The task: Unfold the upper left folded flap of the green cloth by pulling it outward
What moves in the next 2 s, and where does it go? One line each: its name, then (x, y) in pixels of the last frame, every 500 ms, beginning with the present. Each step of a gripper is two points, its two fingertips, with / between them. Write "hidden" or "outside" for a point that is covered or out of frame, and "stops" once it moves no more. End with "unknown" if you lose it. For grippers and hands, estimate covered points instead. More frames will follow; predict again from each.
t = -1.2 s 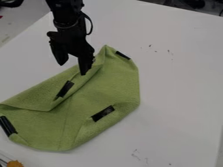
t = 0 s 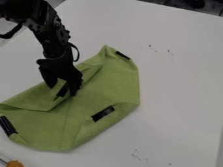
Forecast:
green cloth with black tape strips: (76, 103) (73, 105) (70, 103) (66, 96) (63, 91)
black robot gripper: (52, 88)/(73, 96) (53, 91)/(64, 94) (53, 79)/(57, 80) (43, 58)/(47, 59) (34, 50)/(38, 51)

